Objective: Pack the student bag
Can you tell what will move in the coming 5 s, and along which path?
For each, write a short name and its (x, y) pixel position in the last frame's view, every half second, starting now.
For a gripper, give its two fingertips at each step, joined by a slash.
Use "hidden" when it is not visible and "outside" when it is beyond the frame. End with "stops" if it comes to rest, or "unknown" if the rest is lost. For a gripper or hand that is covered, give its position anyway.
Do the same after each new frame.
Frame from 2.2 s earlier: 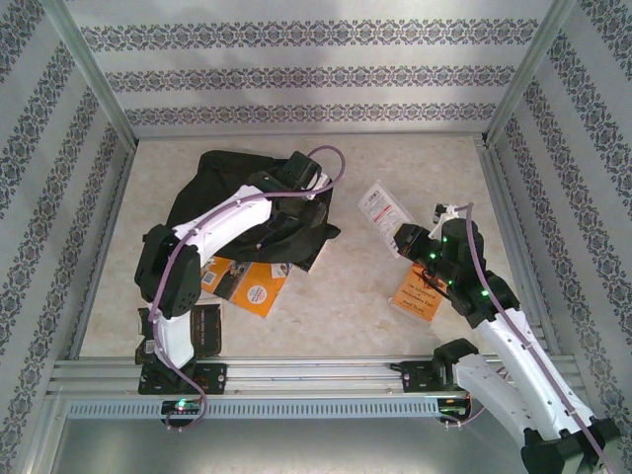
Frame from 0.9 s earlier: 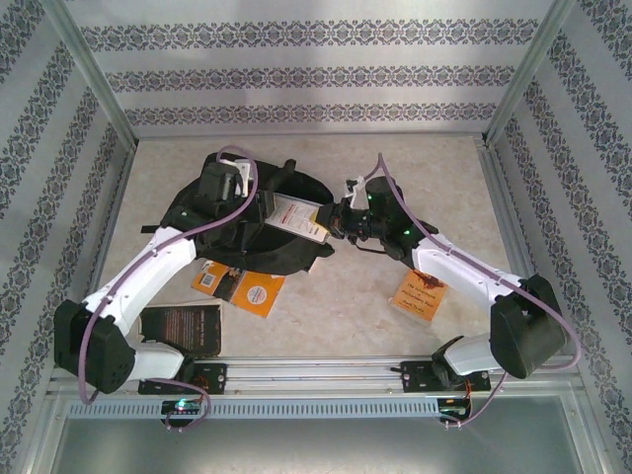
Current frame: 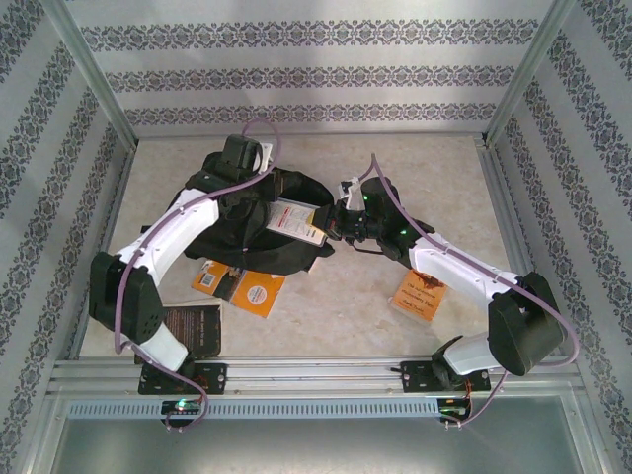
black backpack: (247, 214) (238, 218) (227, 211) (230, 211) (233, 211) stops
white book with red text: (294, 220) (291, 219) (271, 206) (267, 205) (264, 204) (261, 206) (264, 217) hidden hidden hidden hidden
orange Huckleberry Finn book: (422, 288) (422, 288) (422, 288) (422, 288) (422, 288) (422, 288) (422, 288) (422, 288) (419, 287) (380, 288) (375, 290)
robot's left gripper: (276, 184)/(278, 184) (247, 176)/(249, 176) (243, 173)/(245, 173) (235, 166)/(237, 166) (247, 163)/(249, 163) (247, 162)/(249, 162) (251, 166)/(253, 166) (300, 206)/(316, 206) (335, 220)/(354, 226) (340, 261)/(360, 263) (354, 264)/(372, 261)
robot's right gripper: (309, 221)/(309, 221) (311, 221)/(311, 222) (286, 208)/(286, 209) (289, 219)/(290, 220) (258, 199)/(259, 201) (257, 198)/(276, 209) (287, 201)/(313, 204) (399, 244)/(431, 260) (419, 262)/(443, 282) (380, 256)/(399, 273) (378, 275)/(396, 290)

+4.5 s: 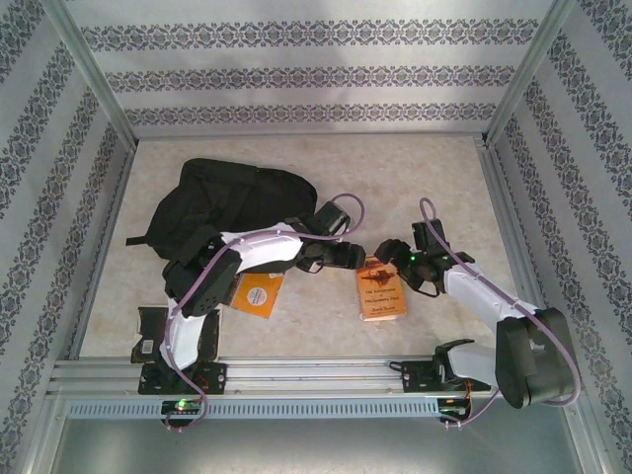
orange Huckleberry Finn book: (380, 288) (375, 290) (367, 286) (364, 272) (347, 241) (330, 230) (321, 209) (313, 189) (305, 178) (299, 174) (295, 172)
robot's left gripper: (340, 261)/(360, 263) (353, 264)/(372, 261) (361, 261)/(377, 256) (343, 245)/(363, 242) (308, 225)/(330, 223) (322, 225)/(330, 221) (326, 213)/(328, 211) (305, 185)/(306, 182) (289, 162)/(289, 158) (285, 164)/(285, 160) (281, 166)/(280, 162)
robot's right gripper: (380, 255)/(399, 272) (378, 275)/(396, 290) (377, 277)/(382, 282) (379, 269)/(381, 270) (360, 231)/(361, 232) (345, 228)/(346, 228) (343, 222)/(347, 224) (348, 213)/(361, 225) (317, 204)/(323, 218) (305, 171)/(299, 188) (320, 172)/(312, 185)

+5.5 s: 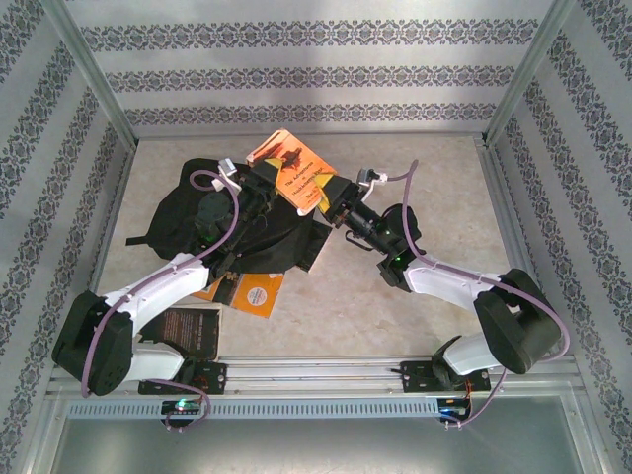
black backpack: (233, 216) (233, 216) (233, 216) (233, 216) (233, 216) (234, 218) (237, 220) (239, 220) (243, 220) (245, 217) (243, 208)
orange Huckleberry Finn book: (293, 171) (296, 175) (356, 189) (367, 201) (367, 213) (329, 211) (299, 211) (289, 213) (279, 225) (256, 205) (248, 194)
robot's left gripper: (280, 166)/(279, 162) (282, 170)/(282, 166) (285, 182)/(302, 178) (294, 215)/(311, 223) (295, 217)/(296, 217) (268, 200)/(269, 201) (254, 204)/(267, 207) (261, 196)/(263, 196) (245, 185)/(247, 186) (254, 181)/(255, 182) (256, 170)/(258, 170)
robot's right gripper: (317, 177)/(314, 187) (311, 186)/(312, 191) (361, 195)/(363, 198) (389, 221)/(392, 224) (381, 223)/(385, 227) (343, 213)/(345, 215) (305, 214)/(307, 218) (301, 214)/(303, 218) (296, 225)/(299, 228) (261, 200)/(264, 204) (237, 180)/(248, 192)

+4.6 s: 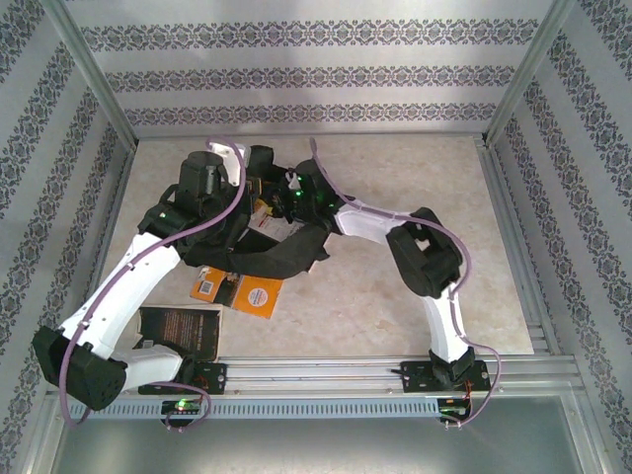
dark brown paperback book: (177, 334) (177, 334) (177, 334) (177, 334) (177, 334) (177, 334) (177, 334) (180, 331) (187, 324) stops
robot's left gripper: (256, 181)/(257, 181) (253, 167)/(254, 167) (256, 156)/(257, 156) (223, 166)/(246, 162) (153, 220)/(183, 204) (136, 226)/(168, 209) (142, 225)/(173, 208) (144, 224)/(175, 208) (156, 224)/(188, 210) stops
robot's right gripper: (255, 198)/(257, 202) (239, 181)/(253, 194) (282, 179)/(302, 185) (313, 188)/(334, 191) (228, 278)/(241, 262) (210, 311)/(220, 292) (213, 314)/(218, 302) (223, 303)/(223, 303) (255, 291)/(260, 284) (218, 310)/(226, 298) (215, 316)/(222, 307)

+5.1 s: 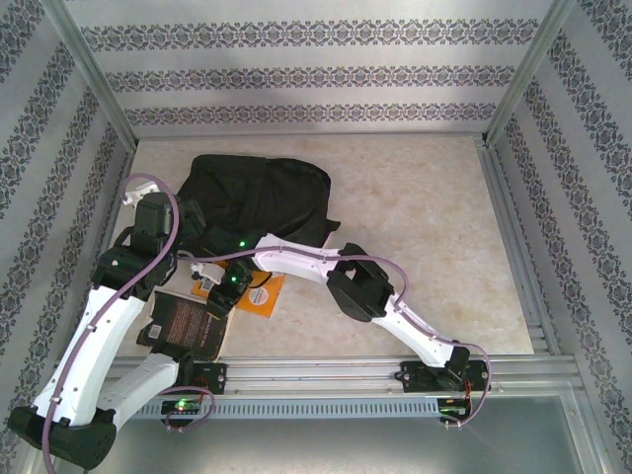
dark brown paperback book: (184, 325) (197, 292) (210, 259) (225, 227) (242, 195) (252, 175) (254, 172) (255, 181) (256, 182) (261, 186) (265, 189)
robot's left gripper: (158, 223)/(189, 210) (158, 224)/(190, 210) (164, 215)/(196, 203) (171, 211)/(206, 200) (174, 201)/(210, 187) (212, 190)/(237, 178) (238, 179)/(243, 167) (238, 173)/(239, 172) (242, 173)/(243, 171) (244, 177)/(245, 175) (258, 191)/(258, 190)
robot's right gripper: (216, 317)/(222, 309) (220, 316)/(220, 315) (231, 269)/(231, 269) (257, 227)/(258, 227) (275, 181)/(276, 182) (278, 188)/(278, 188) (280, 184)/(280, 184) (288, 198)/(292, 204) (279, 192)/(291, 202) (277, 188)/(278, 189) (290, 198)/(291, 199)

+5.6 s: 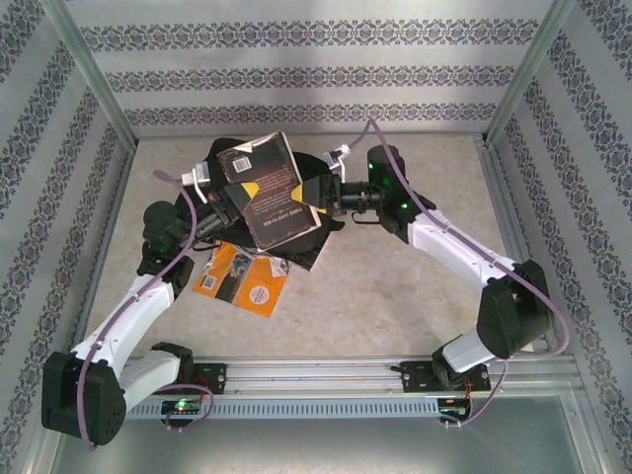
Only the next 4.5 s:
dark brown paperback book: (269, 192) (252, 155) (252, 154) (253, 156) (341, 172) (405, 215) (397, 219) (383, 217) (356, 206) (330, 195)
robot's left gripper: (256, 186)/(257, 186) (237, 156)/(237, 155) (237, 155)/(236, 153) (241, 159)/(241, 157) (270, 166)/(282, 160) (322, 193)/(345, 204) (321, 194)/(338, 205) (324, 198)/(325, 198) (311, 183)/(312, 184) (289, 184)/(291, 184)
robot's right gripper: (293, 196)/(301, 202) (281, 191)/(283, 204) (273, 167)/(272, 174) (272, 171)/(272, 172) (350, 177)/(352, 179) (407, 223)/(410, 225) (400, 228)/(402, 229) (395, 226)/(398, 228) (387, 214)/(389, 216) (338, 196)/(339, 198)

